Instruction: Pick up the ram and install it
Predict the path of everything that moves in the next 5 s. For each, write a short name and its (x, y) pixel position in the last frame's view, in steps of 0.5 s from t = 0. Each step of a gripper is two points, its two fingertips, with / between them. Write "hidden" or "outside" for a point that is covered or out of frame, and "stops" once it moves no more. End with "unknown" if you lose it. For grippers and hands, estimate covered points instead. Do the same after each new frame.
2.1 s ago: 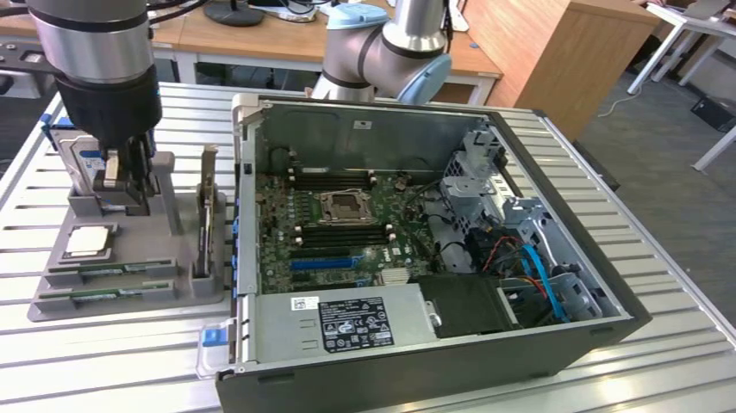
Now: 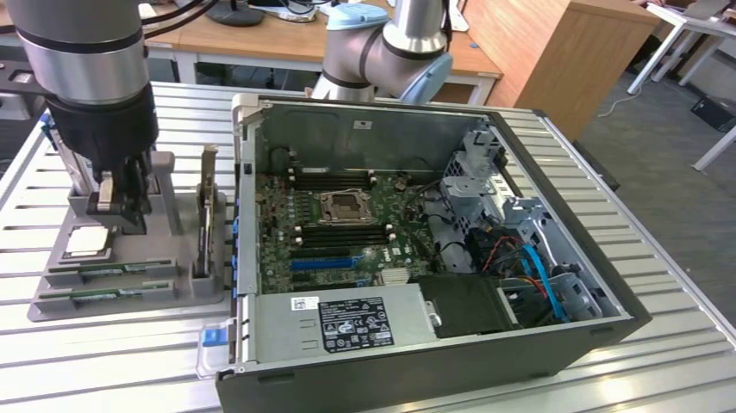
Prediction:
black two-finger gripper: (133, 233)/(141, 211) (132, 239)/(140, 217) (130, 241)/(138, 220) (128, 241)/(136, 220) (122, 241)/(130, 220) (116, 242)/(124, 220) (114, 245)/(122, 223) (111, 248)/(120, 226) (109, 251)/(118, 229) stops

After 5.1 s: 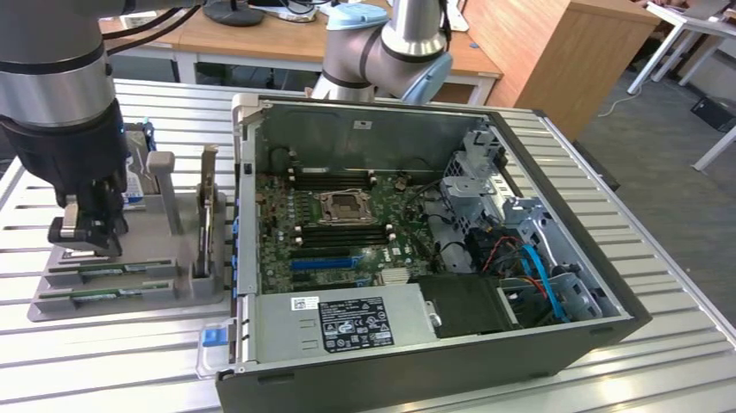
black two-finger gripper: (108, 255)/(117, 232) (110, 260)/(119, 237) (112, 266)/(121, 243) (115, 270)/(123, 247) (116, 273)/(124, 250) (116, 276)/(125, 253) (117, 279)/(125, 256) (118, 282)/(126, 259) (119, 284)/(127, 261) stops

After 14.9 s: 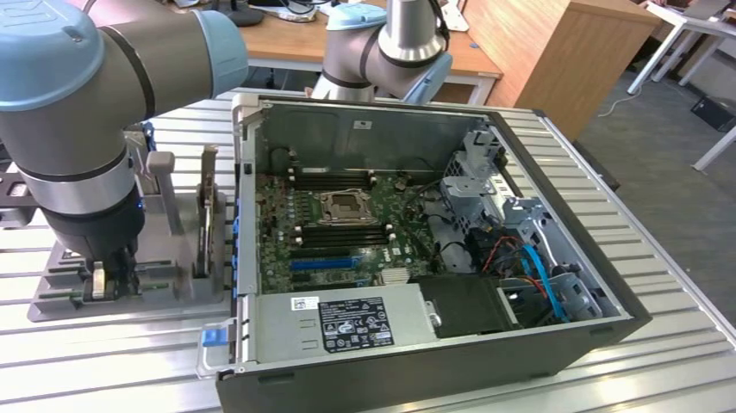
green RAM stick: (105, 295) (105, 295) (104, 294) (103, 291) (102, 288) (97, 280) (92, 272) (87, 264) (82, 256) (76, 247) (71, 237)
black two-finger gripper: (125, 294)/(128, 289) (125, 294)/(128, 289) (125, 293)/(127, 288) (124, 290)/(126, 285) (123, 287)/(125, 282) (119, 279)/(121, 274) (115, 270)/(117, 266) (111, 262)/(113, 258) (107, 254)/(109, 249) (102, 245)/(104, 240) (97, 236)/(99, 231)

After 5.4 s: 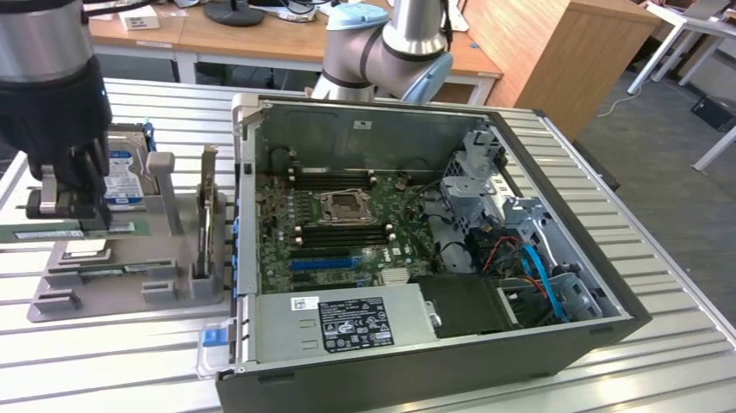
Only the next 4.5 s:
green RAM stick: (67, 229) (62, 220) (58, 211) (53, 202) (50, 196) (49, 195) (49, 195) (61, 195) (73, 195) (85, 195)
black two-finger gripper: (93, 228)/(95, 224) (89, 218)/(91, 214) (85, 208)/(87, 204) (81, 198)/(83, 194) (78, 194)/(80, 189) (77, 193)/(79, 188) (77, 193)/(79, 188) (89, 193)/(91, 188) (100, 193)/(102, 188) (112, 193)/(114, 188)

